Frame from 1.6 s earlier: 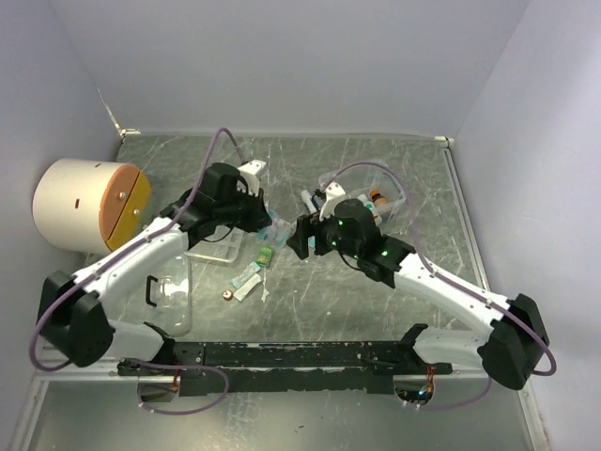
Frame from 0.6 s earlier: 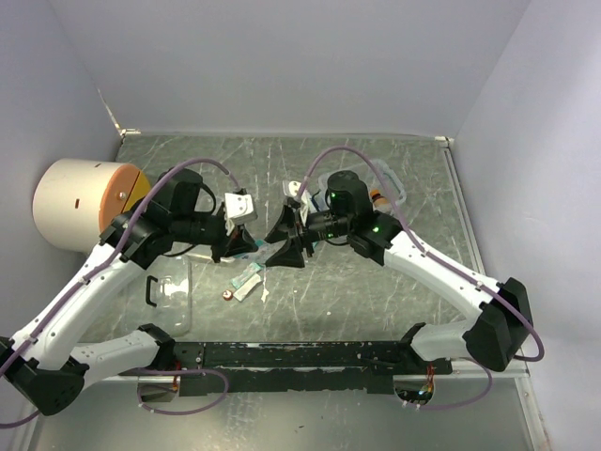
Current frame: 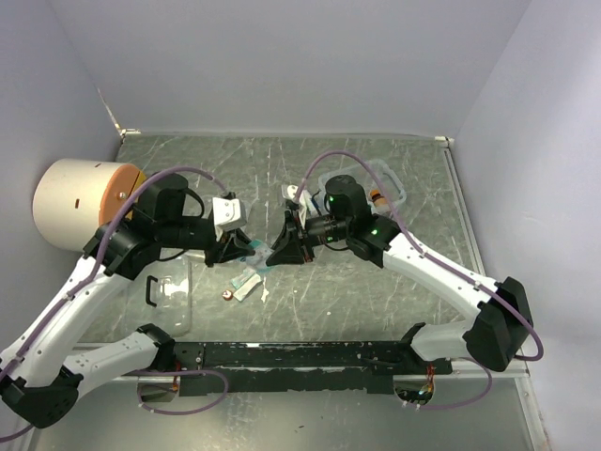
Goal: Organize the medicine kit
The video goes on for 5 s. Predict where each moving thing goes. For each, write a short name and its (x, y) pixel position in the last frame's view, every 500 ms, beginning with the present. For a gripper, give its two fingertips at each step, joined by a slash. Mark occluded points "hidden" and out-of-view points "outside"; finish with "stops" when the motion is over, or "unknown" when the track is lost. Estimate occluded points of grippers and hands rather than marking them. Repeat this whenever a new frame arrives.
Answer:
clear teal-edged packet: (257, 257) (303, 212) (347, 172) (351, 192) (346, 201) (346, 203) (346, 206) hidden hidden (345, 206) (345, 206)
robot's left gripper: (254, 247)/(255, 253) (215, 223)/(234, 243) (203, 232)/(229, 241) (197, 238)/(224, 244) (196, 239)/(223, 244) (196, 239)/(223, 244) (196, 240)/(223, 244) (196, 240)/(225, 244) (191, 237)/(220, 238) (194, 234)/(223, 235) (194, 234)/(224, 235)
robot's right gripper: (267, 261)/(266, 258) (302, 211)/(304, 209) (347, 181)/(350, 182) (353, 201)/(356, 201) (344, 213)/(346, 213) (341, 215)/(350, 215) (348, 215)/(355, 214) (342, 184)/(356, 182) (301, 224)/(316, 218) (291, 225)/(305, 222) (283, 230)/(298, 227)

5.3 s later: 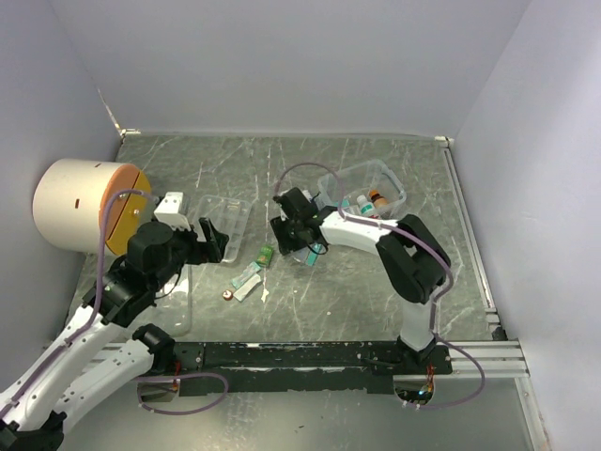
clear teal-edged packet: (305, 251) (301, 257) (300, 256) (302, 255) (307, 255) (307, 256) (304, 245) (330, 212) (354, 185) (351, 198) (348, 208)
robot's left gripper: (197, 234)/(227, 236) (218, 241)/(246, 243) (237, 243)/(259, 244) (236, 246)/(259, 247) (235, 246)/(258, 247) (235, 249)/(257, 250) (235, 249)/(257, 249) (221, 234)/(246, 236) (197, 231)/(225, 234) (197, 238)/(225, 240) (198, 238)/(226, 241)
robot's right gripper: (281, 251)/(294, 245) (295, 248)/(309, 246) (299, 251)/(315, 253) (302, 248)/(315, 251) (305, 251)/(312, 250) (305, 251)/(307, 251) (304, 240)/(306, 239) (318, 207)/(320, 206) (364, 184)/(366, 185) (358, 194)/(361, 193) (354, 207)/(357, 206)

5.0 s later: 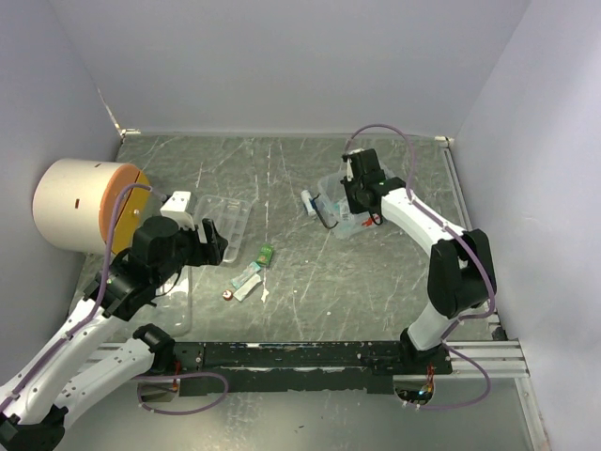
clear teal-edged packet: (348, 209) (351, 214) (350, 217) (352, 219) hidden (353, 220) (353, 220) (353, 220) (353, 220) hidden hidden
robot's left gripper: (198, 238)/(226, 241) (198, 238)/(226, 240) (199, 238)/(226, 241) (199, 238)/(227, 241) (199, 238)/(227, 241) (198, 239)/(226, 241) (185, 236)/(214, 236) (175, 237)/(204, 234) stops
robot's right gripper: (354, 207)/(357, 206) (353, 212)/(356, 211) (352, 214)/(354, 213) (348, 224)/(350, 223) (345, 224)/(354, 220) (345, 195)/(358, 191) (272, 198)/(288, 194) (266, 230)/(280, 227) (283, 207)/(294, 205) (300, 201)/(311, 199) (301, 200)/(307, 199)

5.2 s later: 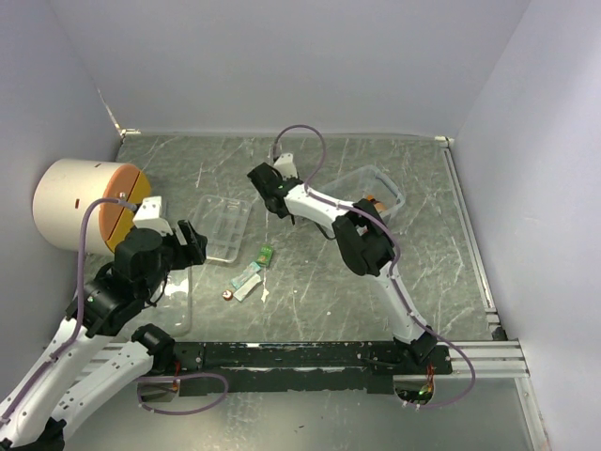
white and blue bandage roll: hidden (291, 220) (272, 234) (264, 233) (262, 233) (269, 228) (289, 215) (320, 205) (350, 195) hidden hidden
robot's left gripper: (177, 240)/(205, 237) (180, 241)/(208, 239) (228, 248)/(249, 243) (262, 244)/(271, 239) (262, 243)/(267, 242) (262, 246)/(269, 247) (220, 228)/(243, 230) (188, 236)/(215, 240) (191, 237)/(218, 242) stops
robot's right gripper: (302, 200)/(303, 199) (287, 212)/(288, 212) (275, 234)/(276, 234) (267, 228)/(268, 229) (261, 228)/(271, 230) (260, 232)/(264, 232) (309, 185)/(313, 187) (364, 165)/(369, 169) (359, 178)/(363, 182) (359, 185)/(362, 189) (356, 186)/(362, 193)

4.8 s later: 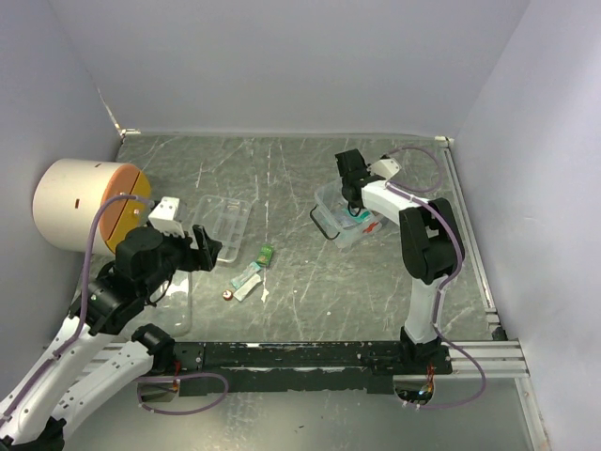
robot's right gripper: (358, 188)/(361, 192) (353, 185)/(363, 196) (343, 184)/(352, 189) (339, 208)/(347, 210) (342, 219)/(352, 221) (349, 223)/(356, 224) (340, 219)/(352, 220) (337, 219)/(354, 220) (343, 224)/(359, 226) (342, 209)/(360, 212) (321, 201)/(339, 202)

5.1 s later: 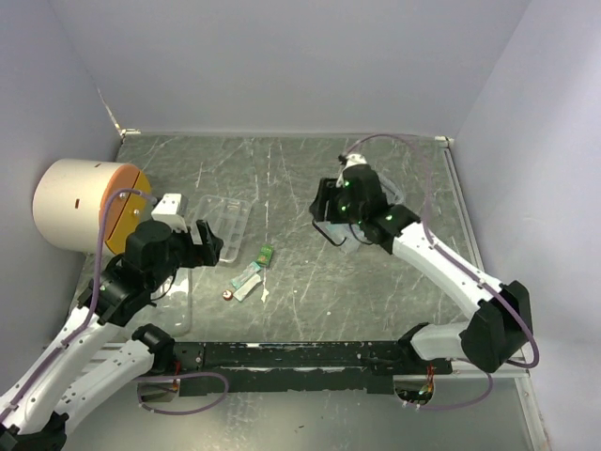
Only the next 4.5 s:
clear divided tray: (220, 228) (220, 228) (220, 228) (220, 228) (236, 228) stops
robot's left gripper: (191, 239)/(221, 240) (216, 252)/(239, 250) (227, 252)/(242, 251) (236, 247)/(242, 247) (262, 239)/(266, 239) (262, 237)/(281, 239) (255, 257)/(277, 263) (257, 258)/(278, 264) (267, 260)/(284, 266) (269, 259)/(286, 262)
robot's right gripper: (311, 208)/(328, 208) (284, 247)/(300, 247) (284, 252)/(299, 253) (287, 254)/(301, 255) (296, 254)/(310, 257) (302, 255)/(315, 258) (305, 259)/(318, 262) (305, 259)/(318, 263) (308, 261)/(321, 265) (313, 261)/(326, 265)

